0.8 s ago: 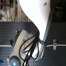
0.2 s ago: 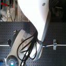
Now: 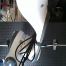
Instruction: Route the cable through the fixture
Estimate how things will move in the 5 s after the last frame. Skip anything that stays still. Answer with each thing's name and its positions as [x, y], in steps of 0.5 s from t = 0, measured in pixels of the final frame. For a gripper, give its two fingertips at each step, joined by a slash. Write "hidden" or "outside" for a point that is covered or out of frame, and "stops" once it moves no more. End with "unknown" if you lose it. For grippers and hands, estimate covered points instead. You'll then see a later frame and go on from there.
robot gripper: [22, 46]/[22, 48] [21, 46]/[20, 47] [19, 45]/[18, 46] [17, 44]/[16, 45] [15, 43]/[14, 45] [15, 43]/[14, 45] [16, 43]/[15, 44] [16, 43]/[15, 45] [16, 44]/[15, 45] [16, 43]/[15, 45] [15, 42]/[15, 43]

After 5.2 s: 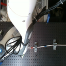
white cable with red and blue marks: [33, 48] [33, 47] [33, 46] [33, 47] [33, 47] [33, 46] stops
robot gripper: [15, 42]/[14, 43] [14, 40]/[13, 42] [14, 40]/[13, 41] [15, 40]/[14, 42] [15, 40]/[15, 41] [15, 39]/[14, 41] [14, 39]/[13, 40] [15, 40]/[14, 41] [16, 41]/[15, 42] [15, 40]/[15, 42] [15, 39]/[14, 41]

